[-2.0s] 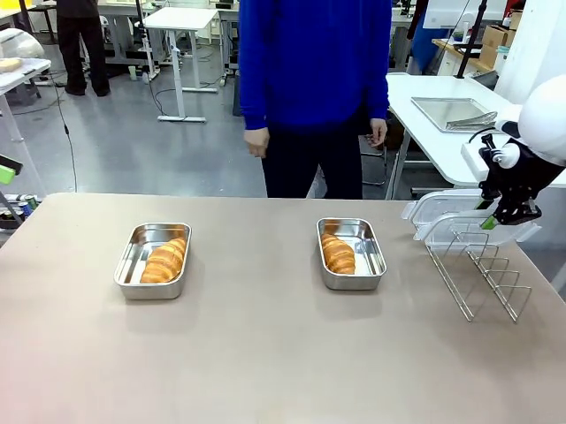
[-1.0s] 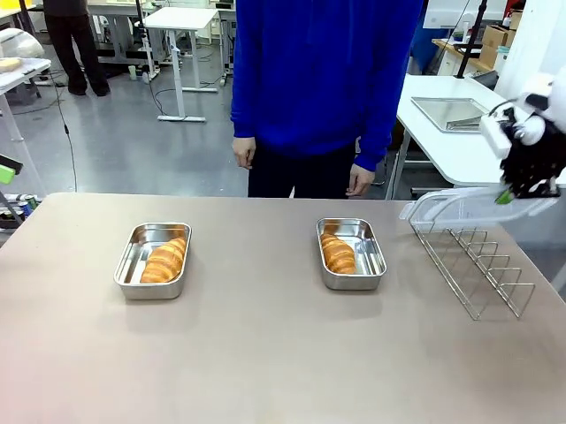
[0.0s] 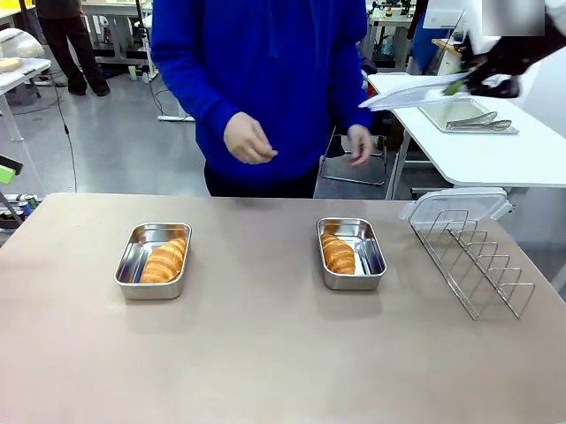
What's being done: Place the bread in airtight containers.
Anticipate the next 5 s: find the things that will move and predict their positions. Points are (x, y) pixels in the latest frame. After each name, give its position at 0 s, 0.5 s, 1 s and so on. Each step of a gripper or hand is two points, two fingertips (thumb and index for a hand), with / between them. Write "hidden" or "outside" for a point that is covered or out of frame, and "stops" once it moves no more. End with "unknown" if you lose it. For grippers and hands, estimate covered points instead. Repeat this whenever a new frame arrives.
clear plastic lid: (419, 93) (383, 107) (369, 112) (370, 111) (368, 113) (364, 115) (342, 123) (259, 137) (197, 167) (156, 231) (151, 252)
hand on the left: (276, 153)/(268, 160) (300, 115)/(300, 141) (329, 110)/(332, 128) (343, 117)/(345, 125) (338, 117)/(340, 126) (329, 118)/(331, 128) (307, 118)/(306, 133) (238, 121)/(230, 144) (179, 160)/(162, 174) (132, 223)/(108, 240) (128, 241)/(105, 255)
hand on the right: (356, 156)/(353, 165) (393, 130)/(390, 142) (402, 112)/(396, 124) (398, 106)/(391, 117) (396, 106)/(388, 118) (393, 107)/(383, 120) (373, 113)/(363, 126) (289, 129)/(282, 144) (229, 158)/(227, 176) (191, 218)/(202, 235) (185, 242)/(196, 260)
robot's right gripper: (443, 85)/(445, 92) (385, 105)/(388, 112) (385, 106)/(387, 112) (385, 106)/(388, 113) (386, 105)/(388, 112) (384, 86)/(398, 126) (410, 75)/(418, 115) (478, 81)/(477, 109) (541, 105)/(534, 121) (552, 109)/(546, 127) (553, 114)/(546, 132)

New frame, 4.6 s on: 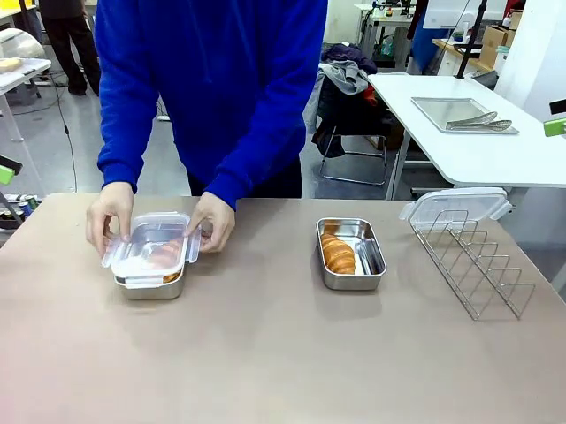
clear plastic lid: (456, 206) (456, 206) (456, 206) (456, 206) (456, 206) (456, 206) (456, 206) (456, 205) (461, 197) (451, 178) (436, 157)
hand on the left: (126, 239)/(103, 256) (129, 242)/(105, 254) (129, 244)/(114, 253) (150, 229)/(138, 238) (166, 221)/(156, 229) (171, 219)/(161, 226) (169, 216)/(159, 225) (181, 209)/(165, 224) (191, 193)/(183, 202) (221, 174)/(216, 182) (257, 154)/(251, 164)
hand on the right: (187, 233)/(199, 250) (185, 244)/(195, 262) (184, 246)/(187, 263) (184, 245)/(188, 263) (181, 258)/(190, 270) (165, 280)/(180, 283) (135, 286)/(145, 293) (181, 213)/(180, 227) (284, 163)/(281, 170) (321, 151)/(317, 157) (340, 145)/(334, 154)
robot's right gripper: (552, 110)/(546, 128) (553, 114)/(546, 132) (553, 114)/(546, 132) (519, 133)/(510, 160) (475, 165)/(479, 200) (462, 186)/(473, 220) (461, 200)/(463, 206) (462, 195)/(464, 203) (465, 192)/(467, 198) (500, 128)/(501, 135) (479, 73)/(481, 83)

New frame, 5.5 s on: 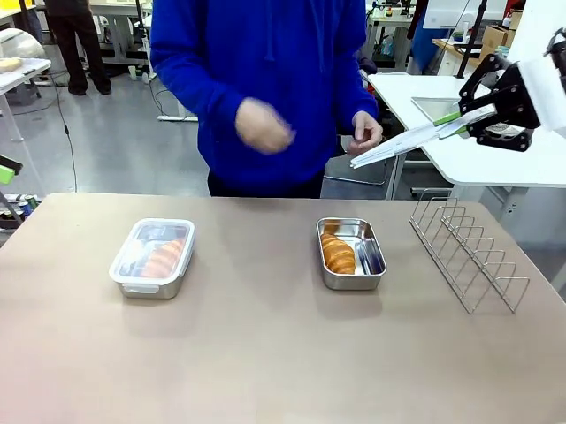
clear plastic lid: (422, 136) (420, 138) (419, 139) (420, 139) (420, 139) (413, 139) (381, 163) (352, 201) (353, 239) (353, 246) (353, 246)
hand on the left: (293, 134)/(286, 147) (315, 70)/(309, 86) (322, 57)/(328, 76) (377, 146)/(385, 177) (378, 152)/(382, 165) (373, 154)/(376, 167) (359, 175)/(362, 190) (348, 211)/(354, 232) (354, 248)/(363, 280) (343, 248)/(346, 276) (328, 239)/(322, 259)
hand on the right: (358, 140)/(350, 151) (392, 128)/(386, 145) (426, 117)/(413, 147) (441, 114)/(423, 143) (440, 119)/(421, 137) (431, 119)/(413, 134) (390, 142)/(387, 154) (351, 178)/(362, 185) (344, 209)/(357, 210) (354, 223)/(367, 226) (368, 233)/(382, 241)
robot's right gripper: (437, 125)/(440, 134) (431, 131)/(435, 140) (433, 129)/(436, 137) (433, 129)/(437, 138) (433, 129)/(437, 138) (433, 107)/(452, 154) (484, 86)/(495, 133) (564, 109)/outside outside outside outside

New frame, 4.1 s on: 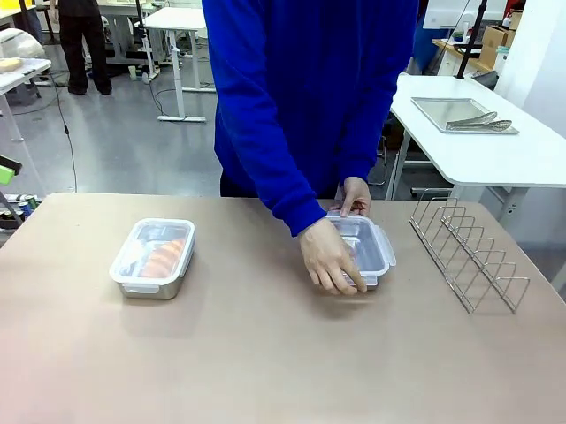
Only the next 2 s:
hand on the left: (355, 255)/(365, 290) (340, 246)/(341, 272) (325, 238)/(317, 255) (325, 238)/(317, 256) (246, 187)/(238, 195)
hand on the right: (343, 216)/(356, 215) (357, 225)/(370, 229) (370, 235)/(384, 244) (378, 241)/(386, 248) (343, 179)/(350, 185)

